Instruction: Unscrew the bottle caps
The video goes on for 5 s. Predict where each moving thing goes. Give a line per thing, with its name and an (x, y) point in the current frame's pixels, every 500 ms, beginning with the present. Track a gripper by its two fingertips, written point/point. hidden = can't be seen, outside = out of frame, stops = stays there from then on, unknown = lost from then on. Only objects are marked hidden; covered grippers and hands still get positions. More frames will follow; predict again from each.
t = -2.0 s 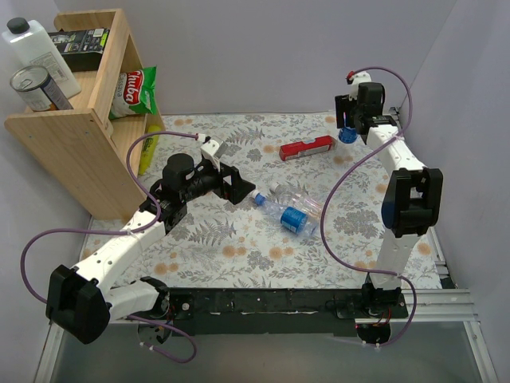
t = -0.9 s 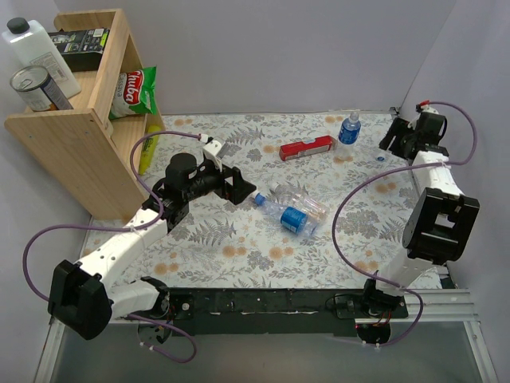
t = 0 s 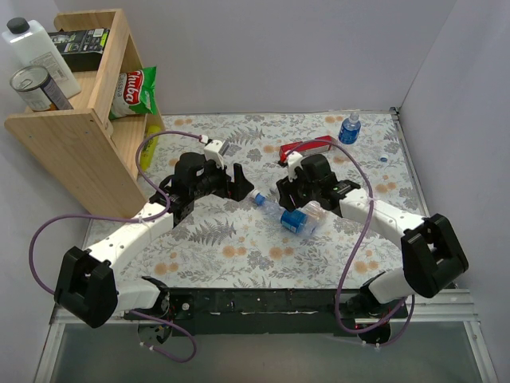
plastic bottle with blue label: (288, 217) (288, 217) (289, 216) (282, 196) (259, 163) (246, 165) (246, 167) (248, 172) (249, 173) (251, 175) (254, 183)
blue bottle cap: (259, 199) (259, 199) (261, 193) (261, 164) (251, 122) (242, 122) (247, 126) hidden (252, 132) hidden (262, 144)
robot's left gripper: (231, 178)/(254, 186) (230, 178)/(253, 185) (229, 177)/(252, 184) (226, 165)/(249, 173) (240, 168)/(257, 179) (251, 175)/(260, 183) (250, 181)/(258, 188) (251, 185)/(258, 193) (251, 185)/(259, 193) (252, 186)/(260, 194) (257, 194)/(262, 204)
robot's right gripper: (280, 202)/(291, 194) (269, 212)/(279, 202) (272, 217)/(279, 210) (266, 182)/(274, 176) (249, 148)/(257, 145) (238, 150)/(246, 146) (248, 136)/(267, 130) (246, 127)/(261, 121) (244, 136)/(255, 132) (248, 132)/(254, 130) (259, 141)/(263, 138)

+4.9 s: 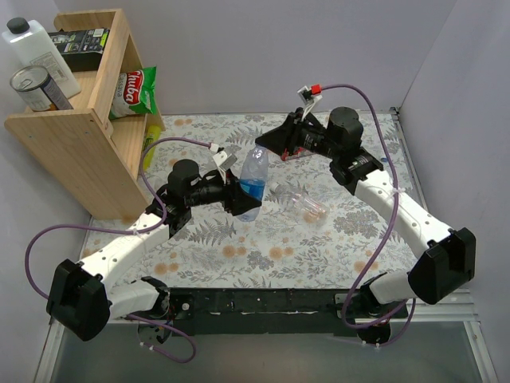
plastic bottle with blue label: (253, 181) (258, 191) (255, 179) (253, 177) (253, 177) (256, 180) (262, 195) (259, 183) stops
blue bottle cap: (261, 143) (270, 151) (264, 140) (262, 138) (261, 137) hidden (278, 156) (271, 144) (264, 139) (264, 140) (243, 192)
robot's left gripper: (255, 192)/(262, 201) (263, 205)/(263, 216) (255, 189)/(261, 199) (251, 187)/(259, 196) (253, 190)/(261, 199) (254, 192)/(262, 201) (266, 208)/(267, 220) (261, 195)/(266, 206) (252, 189)/(260, 197) (253, 189)/(262, 198) (255, 194)/(263, 202)
robot's right gripper: (257, 139)/(262, 136) (265, 157)/(266, 148) (263, 150)/(275, 137) (255, 142)/(268, 136) (252, 138)/(263, 133) (252, 139)/(259, 136) (267, 159)/(267, 151) (272, 151)/(280, 135) (263, 145)/(274, 139) (257, 143)/(269, 138) (255, 143)/(264, 139)

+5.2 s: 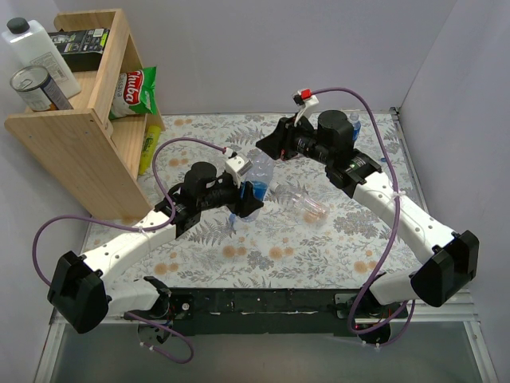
plastic bottle with blue label: (258, 180) (235, 164) (219, 157) (216, 157) (214, 158) (214, 158) (215, 158) (217, 159) (218, 159) (218, 159) (223, 160)
blue bottle cap: (232, 218) (221, 249) (224, 248) (220, 250) hidden hidden hidden hidden hidden hidden (373, 182)
robot's left gripper: (255, 194)/(264, 203) (232, 175)/(242, 178) (220, 168)/(231, 171) (218, 169)/(229, 171) (216, 171)/(227, 173) (216, 171)/(227, 173) (216, 171)/(227, 173) (218, 172)/(229, 174) (219, 172)/(229, 174) (219, 172)/(229, 174) (224, 172)/(234, 175)
robot's right gripper: (256, 143)/(265, 139) (261, 167)/(278, 158) (227, 236)/(241, 221) (214, 252)/(225, 238) (216, 256)/(224, 246) (223, 252)/(228, 245) (272, 195)/(280, 191) (358, 171)/(366, 173) (369, 178)/(377, 180) (369, 176)/(378, 179) (364, 172)/(382, 179)

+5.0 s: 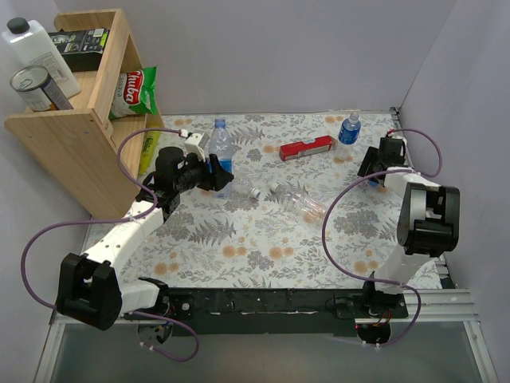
plastic bottle with blue label: (221, 159) (255, 180) (258, 186) (263, 187) (289, 179) (350, 170) (356, 165) stops
robot's left gripper: (223, 172)/(233, 175) (253, 190)/(259, 199) (256, 197)/(262, 207) (257, 199)/(263, 209) (247, 185)/(262, 201) (234, 173)/(251, 184) (234, 173)/(252, 184) (234, 173)/(252, 184) (234, 173)/(252, 184) (233, 173)/(251, 182) (220, 170)/(243, 174)
robot's right gripper: (365, 173)/(383, 179) (300, 146)/(317, 143) (269, 158)/(281, 151) (268, 157)/(271, 155) (299, 148)/(306, 146) (364, 146)/(373, 147) (363, 142)/(371, 142) (362, 146)/(370, 146) (354, 149)/(377, 149) (357, 140)/(386, 141) (282, 159)/(302, 144)

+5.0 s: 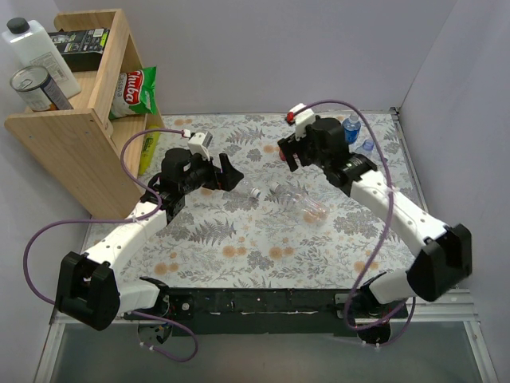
clear bottle with white and blue cap: (300, 202) (300, 202) (299, 200) (279, 187) (262, 178) (256, 177) (251, 176) (257, 180) stops
robot's left gripper: (221, 170)/(243, 174) (218, 169)/(241, 172) (218, 170)/(241, 174) (237, 168)/(252, 178) (250, 178)/(258, 192) (256, 186)/(259, 195) (257, 188)/(261, 194) (257, 192)/(264, 198) stops
robot's right gripper: (285, 155)/(305, 140) (278, 201)/(293, 187) (283, 201)/(292, 194) (277, 160)/(287, 153) (252, 169)/(258, 161) (245, 168)/(250, 160) (256, 157)/(270, 148) (256, 144)/(273, 138) (257, 152)/(271, 147) (257, 148)/(268, 145) (261, 150)/(269, 148)

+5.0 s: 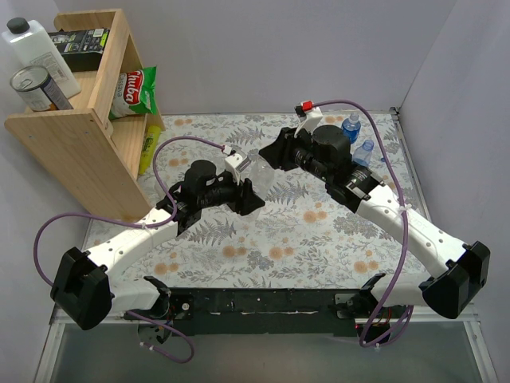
clear bottle with white and blue cap: (258, 183) (260, 186) (260, 192) (261, 189) (258, 183) (258, 180) (259, 180) (261, 183) (265, 203) (266, 204) (258, 185)
robot's left gripper: (257, 194)/(265, 202) (259, 196)/(266, 204) (266, 209)/(266, 220) (266, 203)/(268, 214) (252, 188)/(261, 195) (253, 191)/(262, 198) (254, 192)/(264, 200) (257, 195)/(265, 202) (270, 213)/(271, 223) (270, 216)/(270, 227) (257, 192)/(265, 200)
robot's right gripper: (261, 150)/(269, 148) (264, 152)/(268, 150) (262, 164)/(263, 158) (267, 171)/(271, 151) (273, 147)/(284, 141) (263, 152)/(274, 149) (260, 153)/(269, 150) (263, 152)/(268, 150) (271, 173)/(271, 166) (278, 183)/(275, 163) (276, 157)/(283, 148)

